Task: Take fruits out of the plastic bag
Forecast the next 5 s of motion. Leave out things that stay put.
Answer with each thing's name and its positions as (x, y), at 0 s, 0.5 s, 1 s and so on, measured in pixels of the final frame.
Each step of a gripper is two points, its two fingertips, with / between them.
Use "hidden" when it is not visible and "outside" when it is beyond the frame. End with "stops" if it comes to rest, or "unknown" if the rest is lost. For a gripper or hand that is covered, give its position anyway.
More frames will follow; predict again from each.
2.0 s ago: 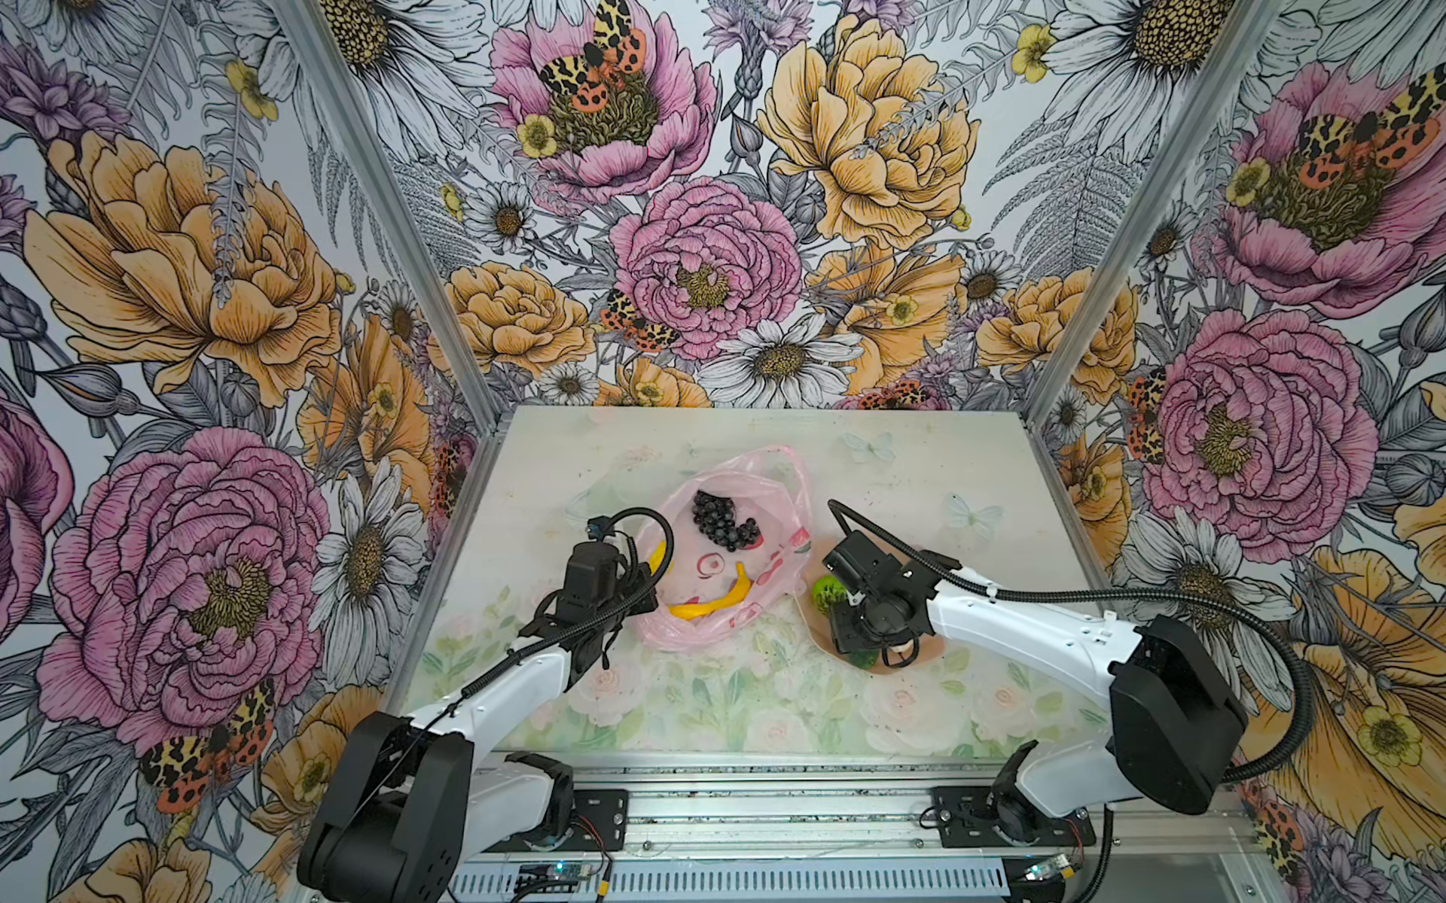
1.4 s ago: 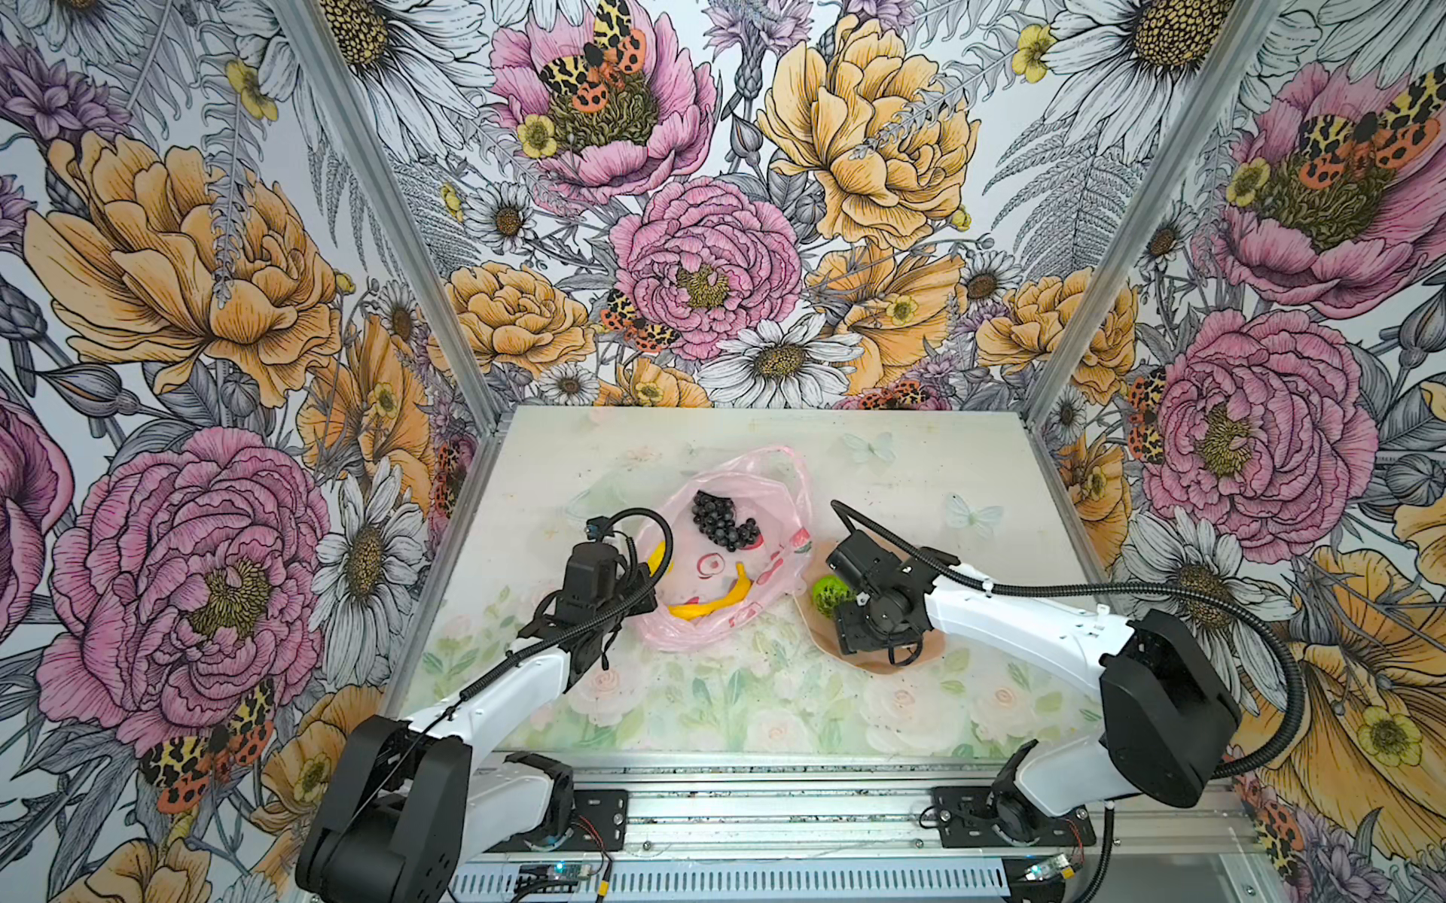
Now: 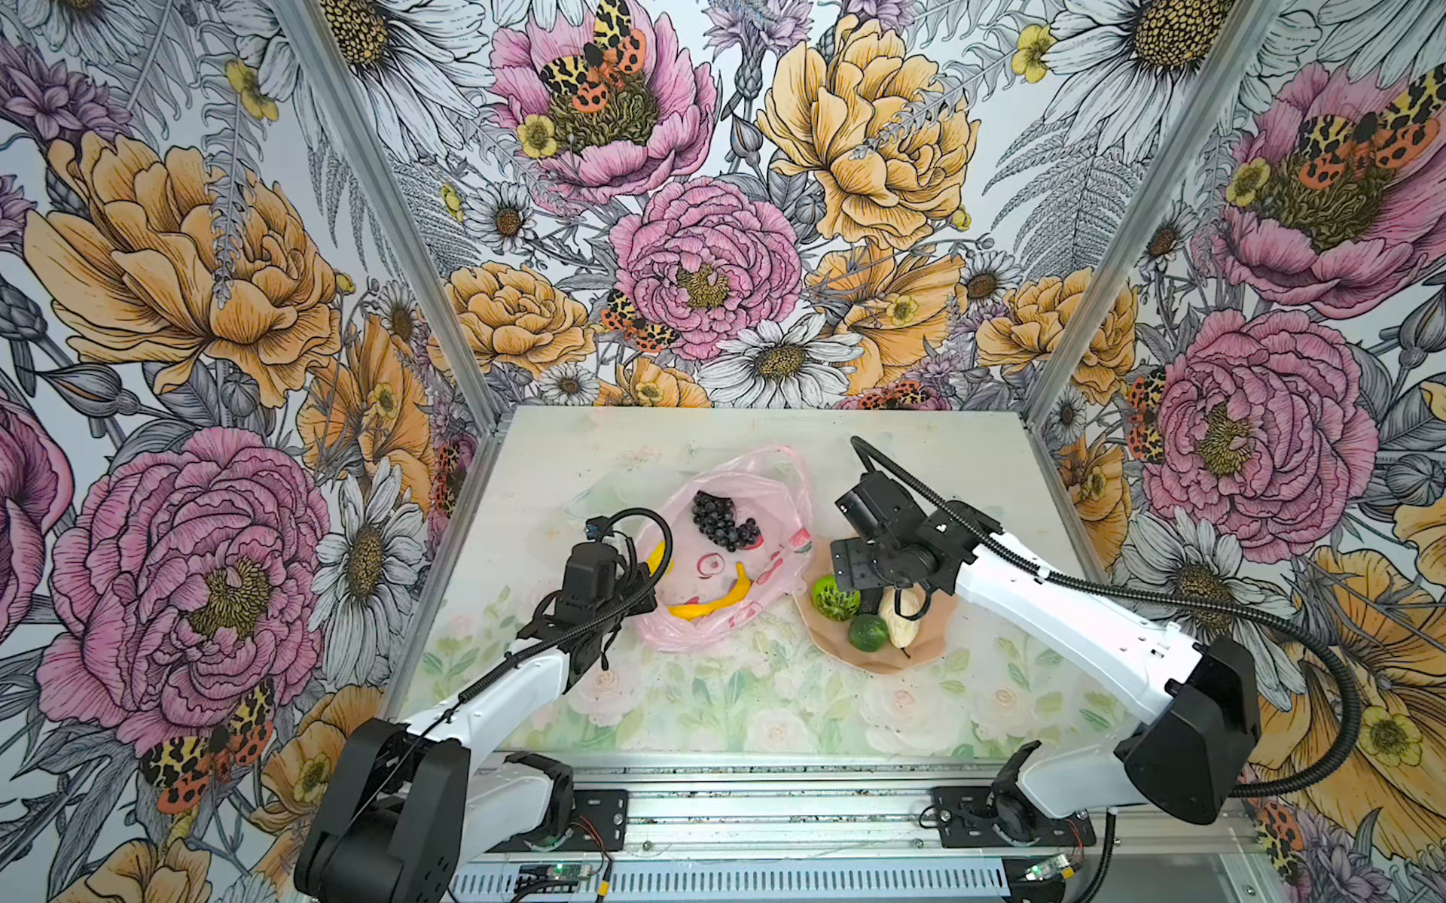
yellow lemon: (653, 558) (651, 560) (646, 571) (646, 571) (651, 573) (680, 580) (689, 576) (702, 562) (797, 549) (849, 557) (855, 566)
robot's left gripper: (646, 573)/(647, 573) (644, 568)/(644, 568) (621, 570)/(621, 570) (617, 579)/(617, 579) stops
robot's right gripper: (843, 566)/(903, 557) (755, 552)/(809, 540) (653, 554)/(699, 545) (627, 551)/(673, 547) (628, 557)/(668, 554) (662, 564)/(696, 558) (670, 560)/(701, 553) (673, 552)/(704, 545) (770, 523)/(802, 521) (845, 538)/(876, 543) (837, 547)/(870, 552)

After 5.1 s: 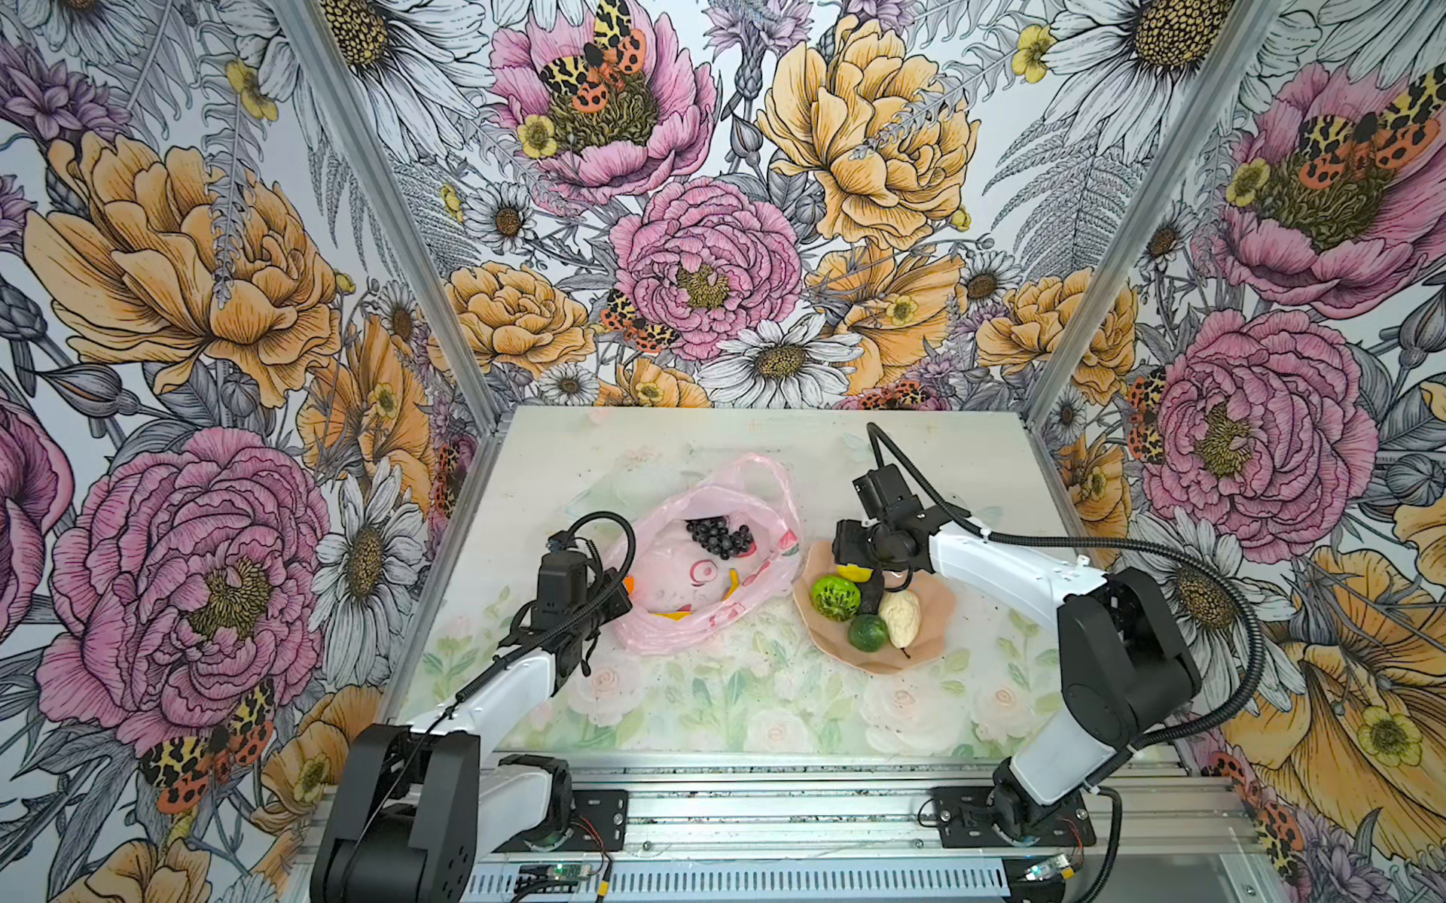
robot's left gripper: (620, 583)/(620, 582) (620, 583)/(620, 583) (626, 583)/(627, 583) (656, 589)/(656, 589) (659, 598)/(660, 598) (656, 604)/(663, 602) (660, 607)/(664, 605) stops
robot's right gripper: (835, 548)/(869, 552) (834, 560)/(879, 563) (838, 553)/(890, 552) (717, 549)/(765, 534) (708, 615)/(751, 599) (719, 606)/(761, 595) (721, 583)/(760, 579) (710, 590)/(739, 586) (709, 594)/(742, 588) (707, 586)/(727, 583) (705, 565)/(723, 562)

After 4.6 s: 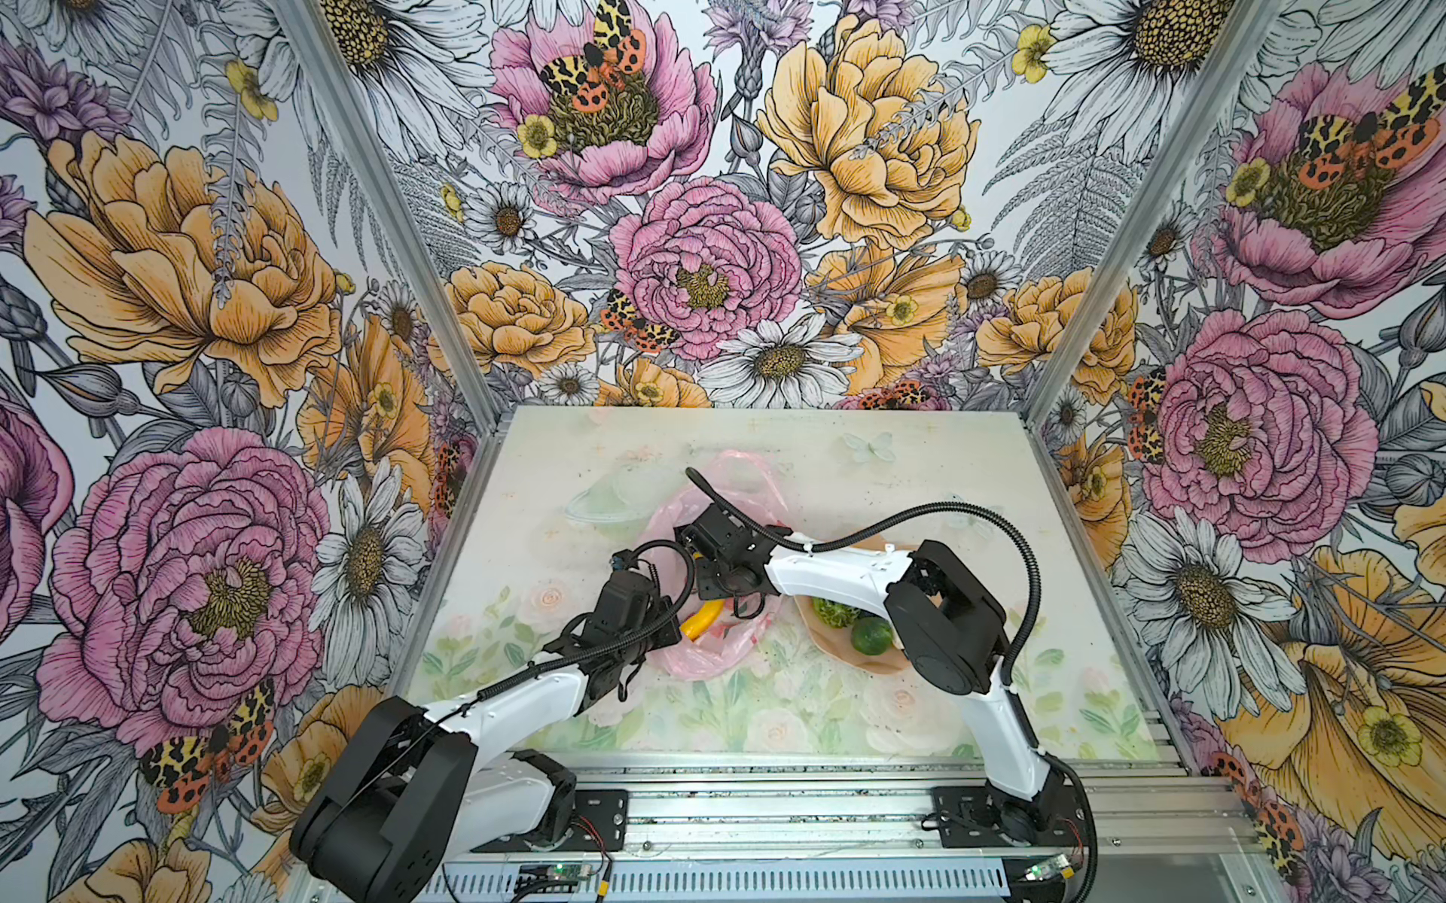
yellow banana: (709, 610) (713, 581) (716, 553) (782, 570) (843, 615) (895, 650) (906, 647) stops
robot's left gripper: (672, 612)/(675, 611) (667, 606)/(670, 605) (655, 595)/(658, 594) stops
robot's right gripper: (706, 581)/(724, 578) (706, 553)/(724, 550) (749, 514)/(769, 511) (839, 517)/(857, 517) (900, 575)/(917, 576) (938, 616)/(955, 619) (947, 609)/(965, 612) (936, 590)/(959, 593) (930, 584)/(961, 587) (793, 542)/(831, 536) (692, 550)/(733, 539)

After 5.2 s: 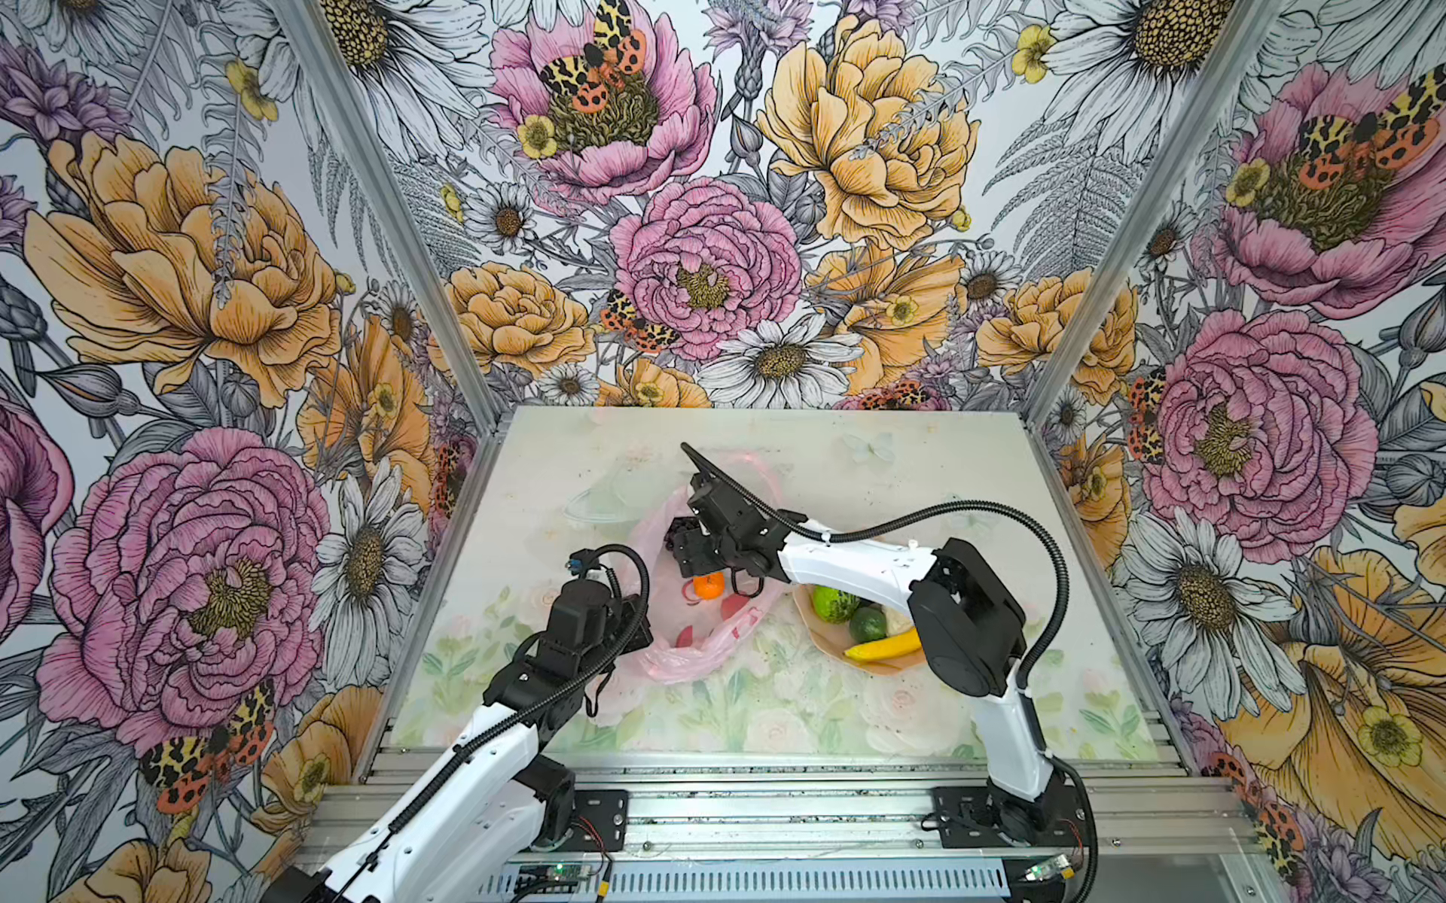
small orange: (707, 582) (707, 582) hidden hidden hidden (705, 567) (816, 537) (866, 571) (886, 580) (884, 584) (876, 590)
robot's right gripper: (678, 551)/(720, 539) (682, 560)/(722, 550) (694, 586)/(714, 580) (707, 579)/(717, 576) (711, 572)/(713, 571) (712, 553)/(714, 553) (821, 528)/(822, 528) (881, 563)/(883, 563) (897, 570)/(899, 570) (896, 575)/(898, 575) (877, 578)/(878, 578)

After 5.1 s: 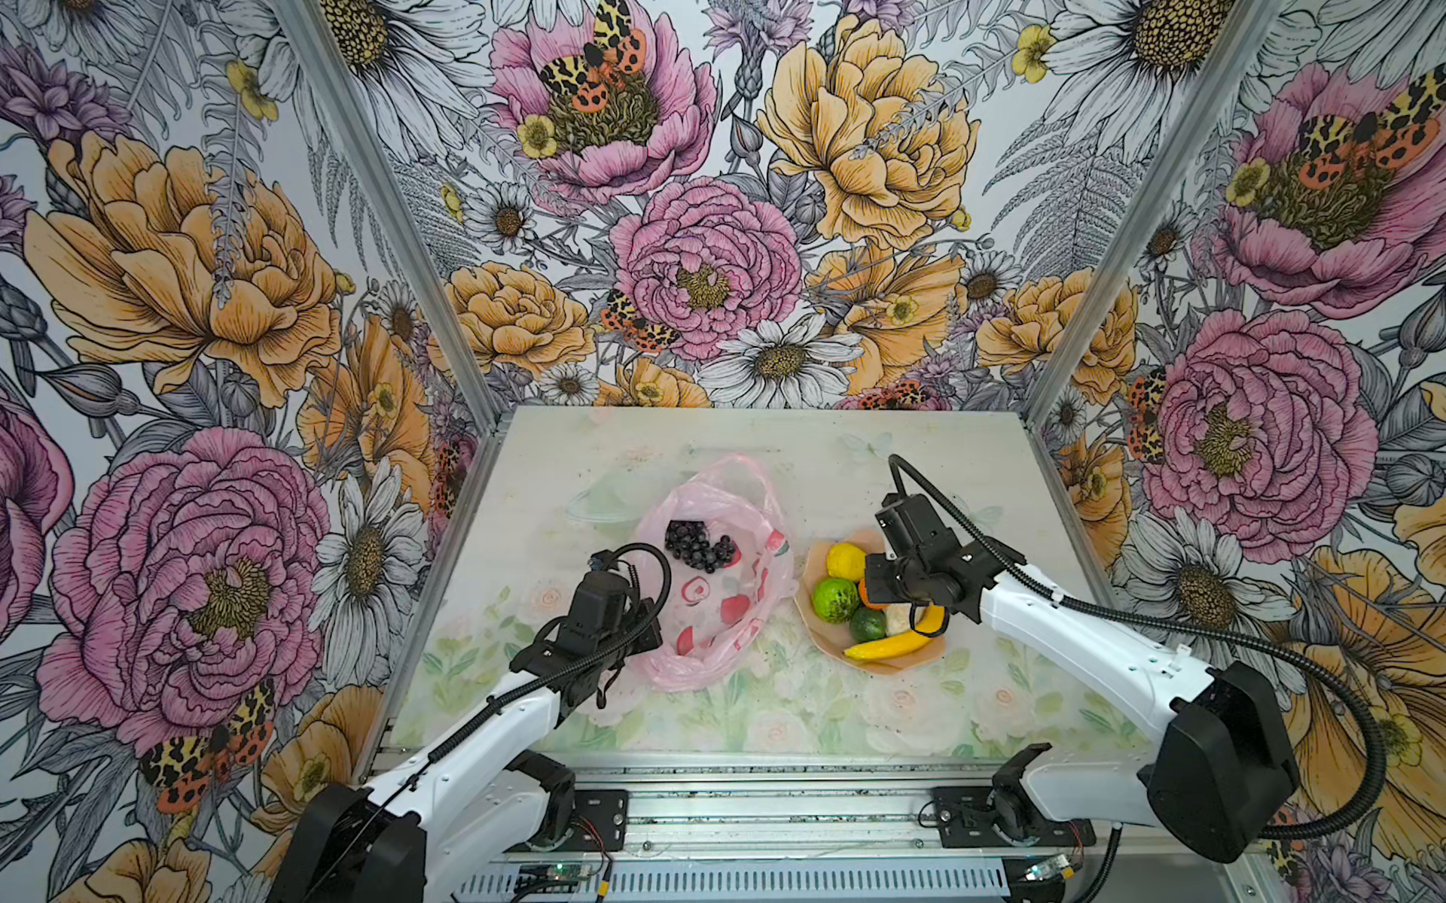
robot's right gripper: (876, 578)/(881, 578) (841, 558)/(874, 557) (749, 552)/(784, 544) (716, 540)/(732, 538) (711, 527)/(723, 526) (702, 524)/(714, 524) (695, 529)/(707, 528) (692, 531)/(694, 530) (692, 525)/(693, 525) (701, 531)/(703, 531) (688, 523)/(689, 523)

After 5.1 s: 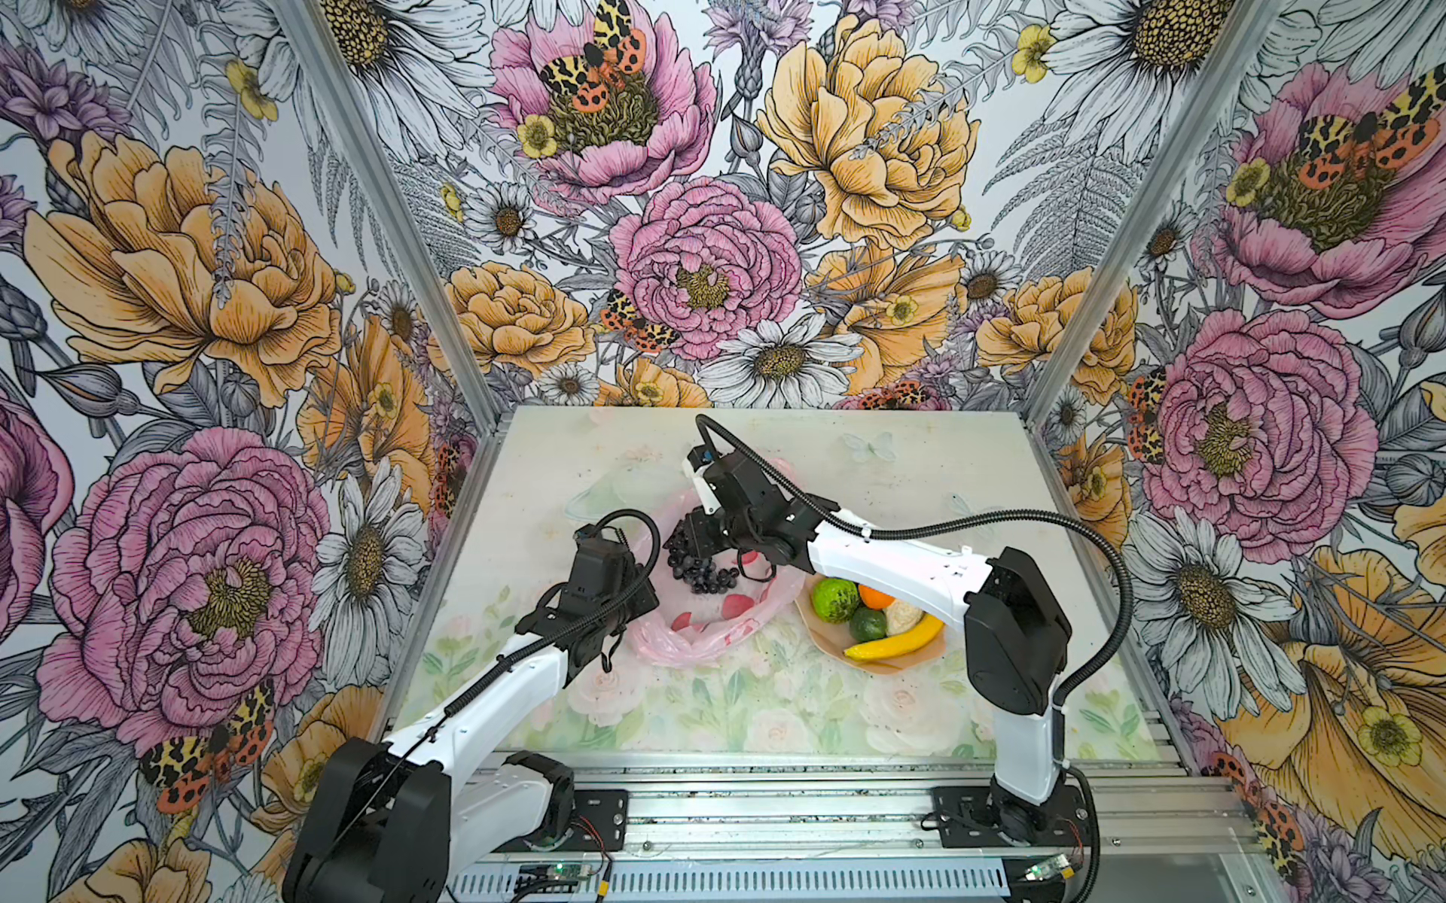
dark grape bunch: (698, 553) (705, 535) (789, 501) (825, 503) (830, 530) (841, 541) (847, 543) (860, 546) (878, 548) (889, 532) (903, 504)
robot's right gripper: (688, 523)/(689, 523) (712, 497)/(714, 496) (797, 456)/(798, 455) (845, 463)/(847, 463) (843, 483)/(845, 483) (879, 508)/(881, 508) (908, 538)/(910, 538) (920, 548)/(921, 548) (925, 561)/(926, 562) (931, 563)/(932, 564) (909, 480)/(910, 480)

